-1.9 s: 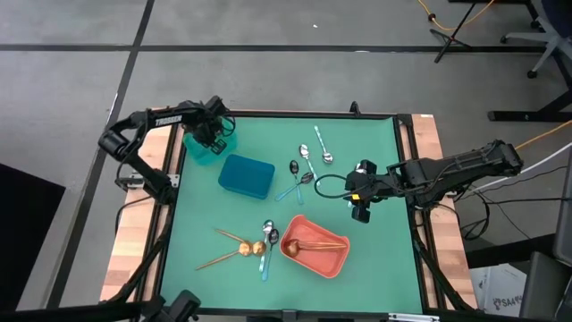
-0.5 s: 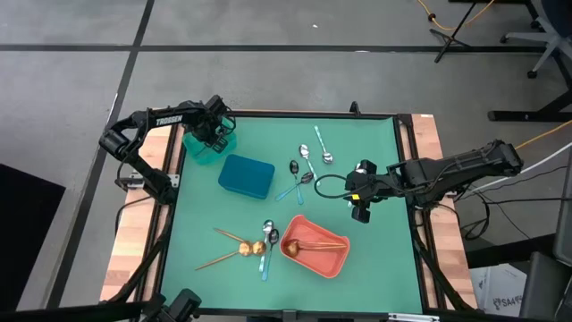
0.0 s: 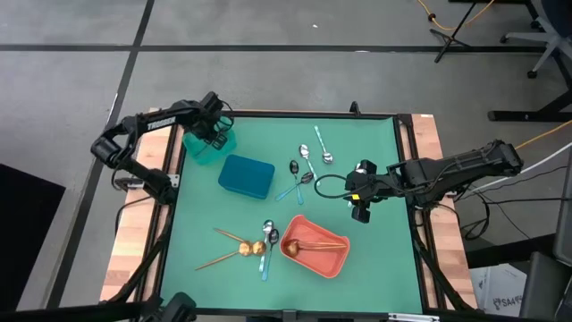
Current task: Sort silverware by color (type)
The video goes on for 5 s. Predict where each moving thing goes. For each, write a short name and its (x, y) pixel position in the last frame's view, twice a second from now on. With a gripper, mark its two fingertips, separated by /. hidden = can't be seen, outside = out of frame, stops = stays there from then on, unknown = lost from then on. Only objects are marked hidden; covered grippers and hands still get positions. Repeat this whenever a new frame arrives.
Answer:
robot's left gripper: (208, 137)/(211, 139) (219, 136)/(222, 138) (230, 147)/(232, 150) (242, 157)/(244, 160) (244, 162)/(246, 166) stops
robot's right gripper: (344, 198)/(345, 190) (344, 197)/(345, 190) (343, 193)/(345, 185) (339, 190)/(340, 182) (351, 181)/(351, 173) (360, 186)/(357, 179) (356, 190)/(353, 184) (355, 193)/(352, 187) (356, 195)/(352, 189) (355, 194)/(355, 194) (345, 190)/(345, 190)

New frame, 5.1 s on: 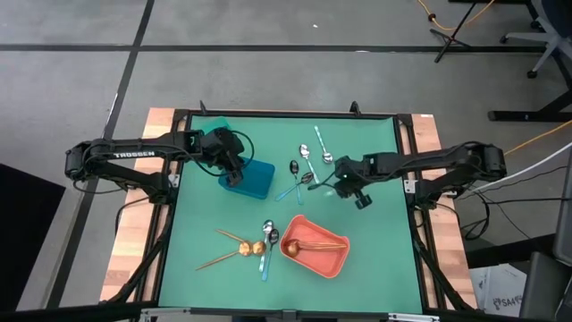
silver spoon with patterned handle: (345, 183) (310, 167) (282, 166) (262, 175) (260, 175) (260, 174) (260, 174) (258, 175) stops
robot's left gripper: (245, 163)/(246, 166) (243, 163)/(244, 167) (235, 164)/(236, 168) (232, 155)/(233, 160) stops
robot's right gripper: (341, 188)/(341, 188) (299, 170)/(299, 170) (268, 170)/(268, 170) (248, 178)/(248, 178) (251, 177)/(251, 176) (251, 175)/(251, 175) (251, 175)/(251, 175) (252, 178)/(251, 172) (252, 178)/(251, 172) (251, 177)/(250, 171) (265, 149)/(265, 142)

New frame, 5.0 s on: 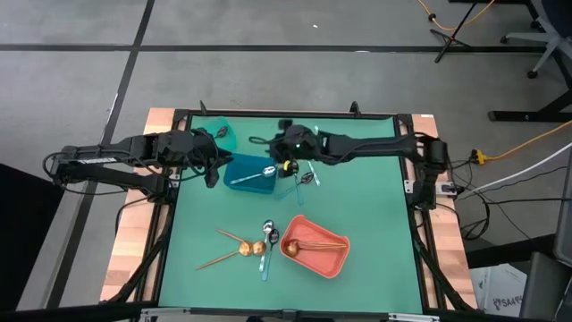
silver spoon with patterned handle: (324, 146) (324, 146) (324, 146) (324, 146) (324, 146) (324, 146) (321, 146) (314, 138) (283, 122) (260, 146) (251, 173)
robot's right gripper: (265, 149)/(265, 142) (295, 124)/(299, 119) (316, 137)/(321, 133) (319, 144)/(324, 141) (320, 145)/(324, 142) (320, 150)/(324, 146) (321, 149)/(322, 148) (317, 142)/(317, 142) (287, 121)/(287, 121) (263, 146)/(263, 146) (253, 170)/(253, 170)

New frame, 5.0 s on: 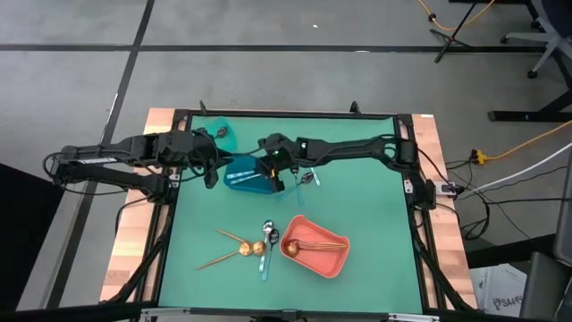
robot's right gripper: (253, 170)/(253, 170) (254, 174)/(254, 174) (256, 178)/(256, 178) (253, 176)/(253, 176) (253, 177)/(253, 176) (254, 179)/(253, 173) (250, 174)/(249, 167) (269, 176)/(267, 169) (293, 186)/(291, 180) stops

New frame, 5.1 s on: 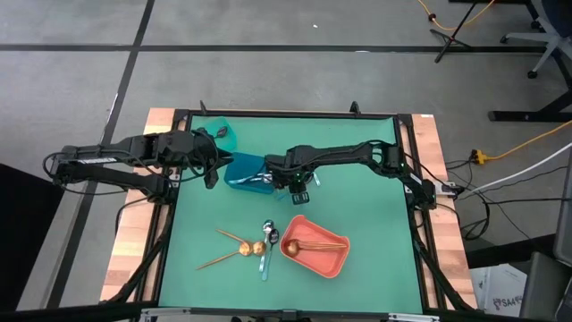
black spoon with blue handle: (295, 186) (295, 186) (294, 185) (292, 182) (287, 179) (256, 168) (241, 162) (238, 159) stops
robot's left gripper: (232, 155)/(233, 159) (232, 155)/(233, 159) (232, 155)/(233, 159) (232, 155)/(233, 159) (232, 155)/(233, 159) (232, 159)/(234, 162) (233, 165)/(234, 168) (231, 170)/(233, 172) stops
robot's right gripper: (294, 189)/(293, 183) (295, 191)/(293, 184) (295, 189)/(294, 187) (297, 187)/(297, 187) (294, 177)/(294, 177) (260, 170)/(260, 170) (239, 164)/(239, 164) (236, 162)/(236, 162) stops

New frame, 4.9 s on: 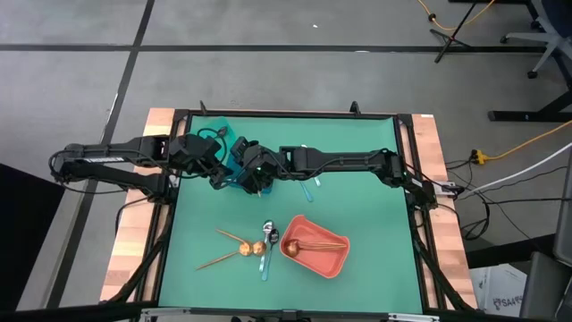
black spoon with blue handle: (239, 157) (237, 150) (219, 138) (209, 137) (206, 140) (203, 142) stops
robot's left gripper: (233, 172)/(233, 172) (233, 168)/(233, 168) (219, 155)/(219, 155) (207, 150)/(207, 150) (206, 149)/(206, 149) stops
robot's right gripper: (236, 159)/(235, 159) (237, 161)/(234, 157) (258, 159)/(255, 154) (273, 158)/(272, 152) (269, 163)/(267, 157) (269, 163)/(267, 157) (269, 163)/(267, 157) (273, 164)/(271, 159) (291, 168)/(290, 163) (308, 169)/(307, 164) (316, 157)/(315, 151)

